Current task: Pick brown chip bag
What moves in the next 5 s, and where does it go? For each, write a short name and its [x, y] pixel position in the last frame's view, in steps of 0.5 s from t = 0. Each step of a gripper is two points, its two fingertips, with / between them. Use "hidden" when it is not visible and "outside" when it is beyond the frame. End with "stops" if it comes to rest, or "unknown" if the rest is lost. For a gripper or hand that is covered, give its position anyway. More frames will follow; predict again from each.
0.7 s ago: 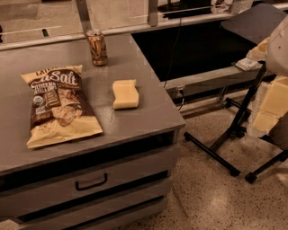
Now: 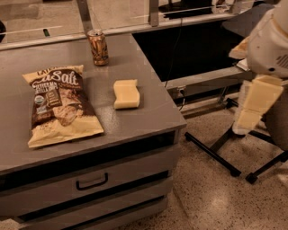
robot gripper: [230, 55]/[240, 133] [172, 46]/[192, 121] [103, 43]/[144, 115] [50, 43]/[111, 113] [39, 44]/[108, 111] [24, 53]/[105, 106] [18, 71]/[104, 95] [20, 87]/[99, 94] [29, 101]/[91, 100] [40, 110]/[85, 106] [44, 109]/[80, 106]

